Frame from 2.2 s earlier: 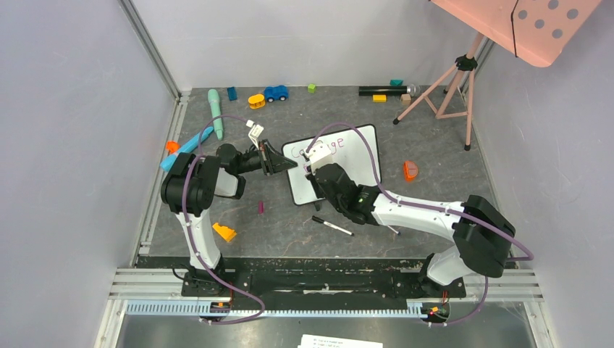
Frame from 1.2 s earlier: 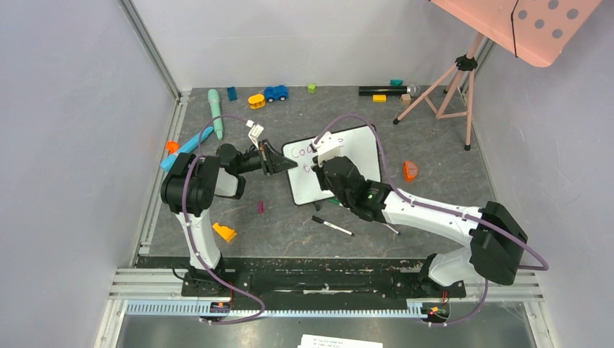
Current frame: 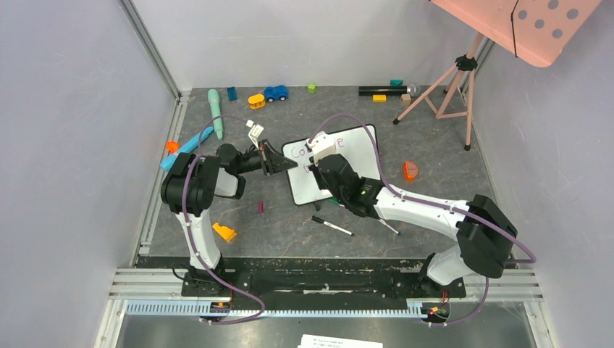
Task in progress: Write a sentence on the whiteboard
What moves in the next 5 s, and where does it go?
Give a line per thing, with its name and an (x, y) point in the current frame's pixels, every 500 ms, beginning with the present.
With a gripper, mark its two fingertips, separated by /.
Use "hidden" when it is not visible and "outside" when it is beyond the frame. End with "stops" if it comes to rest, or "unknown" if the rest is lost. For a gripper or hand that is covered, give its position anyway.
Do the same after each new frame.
magenta whiteboard marker: (319, 173) (317, 172) (318, 174) (320, 175) (320, 173) (324, 173) (331, 175) (340, 179) (343, 180) stops
robot's right gripper: (318, 166)/(319, 165) (314, 166)/(315, 165) (315, 169)/(316, 168) (318, 170)/(319, 169) (319, 168)/(320, 167) (318, 165)/(319, 164) (329, 166)/(331, 165) (336, 167)/(337, 166) (338, 167)/(340, 166) stops

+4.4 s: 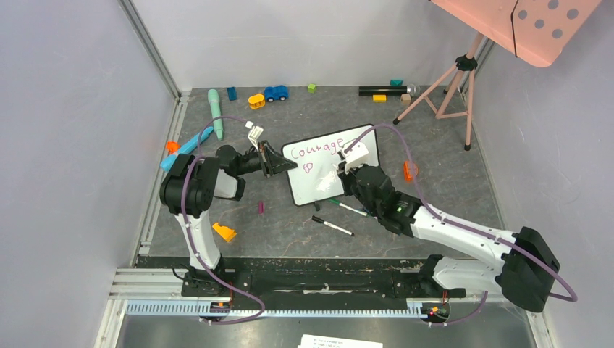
magenta whiteboard marker: (345, 182) (344, 181) (343, 181) (342, 179) (341, 175) stops

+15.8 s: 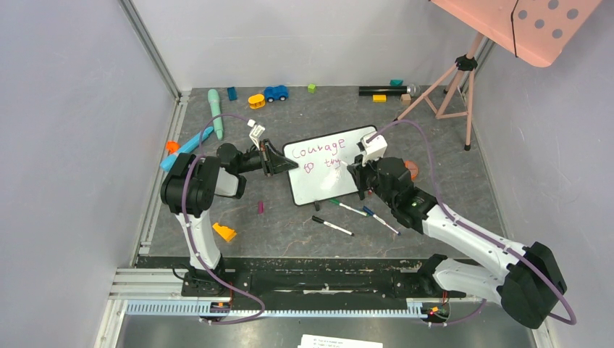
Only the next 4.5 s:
magenta whiteboard marker: (356, 176) (358, 176) (361, 177) (363, 177) (364, 178) (364, 179) (364, 180) (352, 187) (338, 194) (328, 193)
robot's right gripper: (350, 165)/(351, 164) (352, 165)/(354, 164) (355, 167)/(356, 166) (358, 166)/(359, 165) (359, 167)/(360, 167) (360, 167)/(361, 167) (360, 170)/(361, 169) (352, 181)/(353, 181) (333, 189)/(334, 188) (323, 184)/(324, 184)

